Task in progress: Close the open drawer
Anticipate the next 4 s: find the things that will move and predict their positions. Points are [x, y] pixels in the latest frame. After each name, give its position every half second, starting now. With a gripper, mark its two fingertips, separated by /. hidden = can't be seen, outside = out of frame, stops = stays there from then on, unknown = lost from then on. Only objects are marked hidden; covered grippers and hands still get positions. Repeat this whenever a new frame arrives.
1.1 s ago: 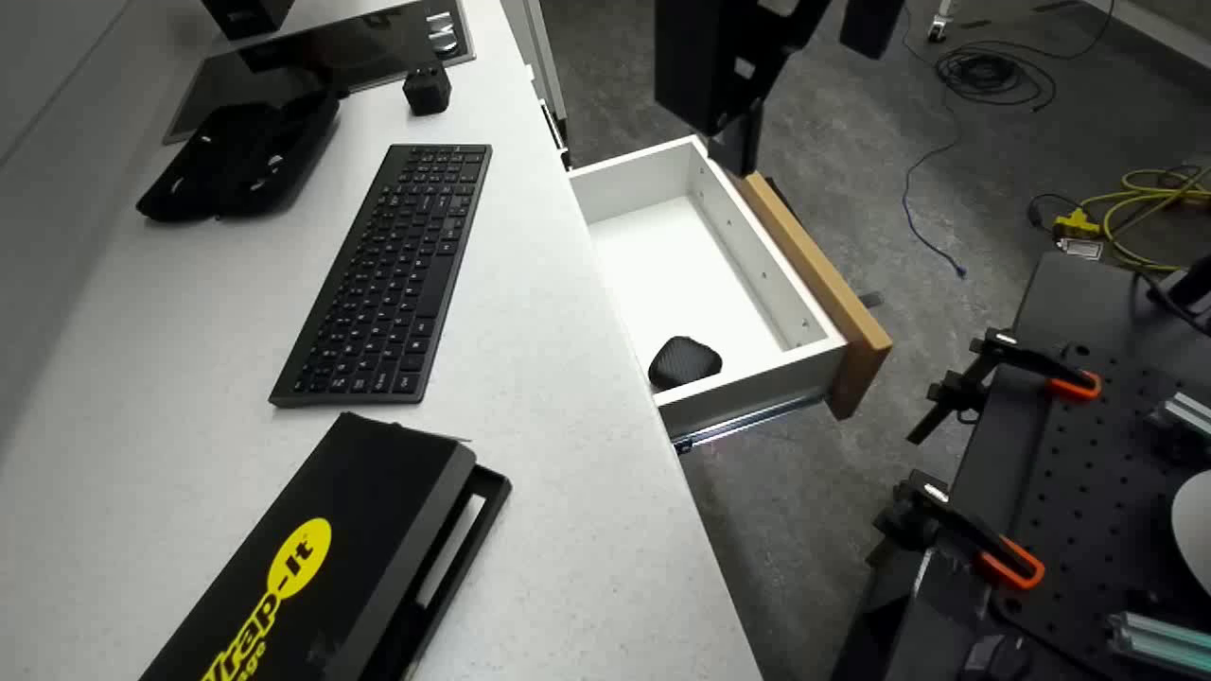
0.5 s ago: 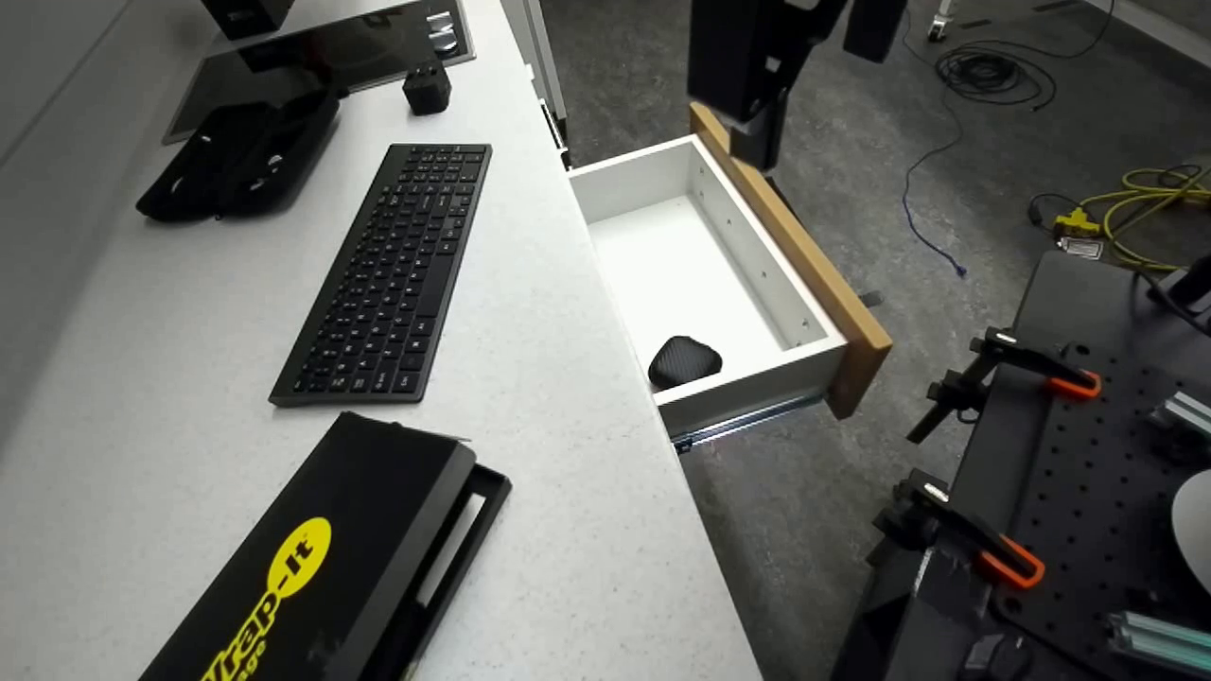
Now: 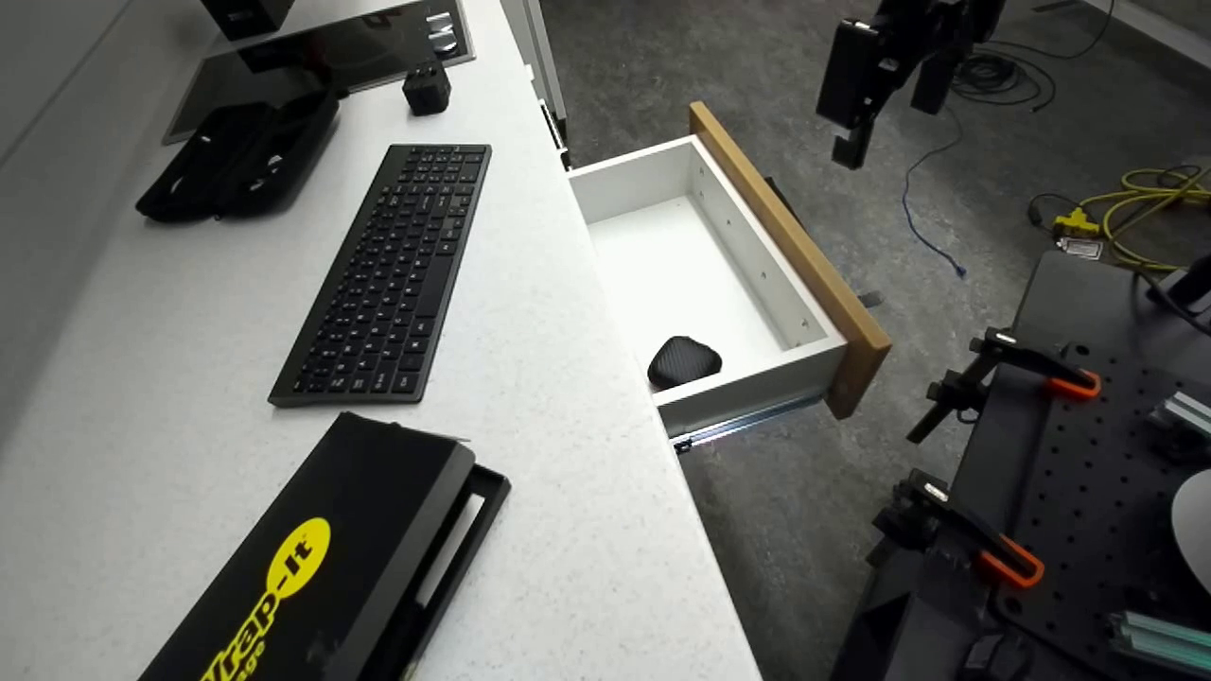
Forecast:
white drawer with wooden front: [719, 280] [719, 280] [719, 280] [719, 280] [719, 280] [704, 284] [647, 299] [577, 318] hidden
small black textured speaker: [683, 363] [683, 363] [683, 363] [683, 363] [683, 363] [668, 367] [634, 376] hidden hidden
black robot gripper: [846, 165]/[925, 110] [874, 182]/[950, 142] [872, 180]/[948, 141] [852, 178]/[925, 145] [813, 188]/[881, 164] [755, 218]/[819, 200] [700, 235]/[763, 215] [643, 263]/[704, 240] [619, 286]/[674, 255]

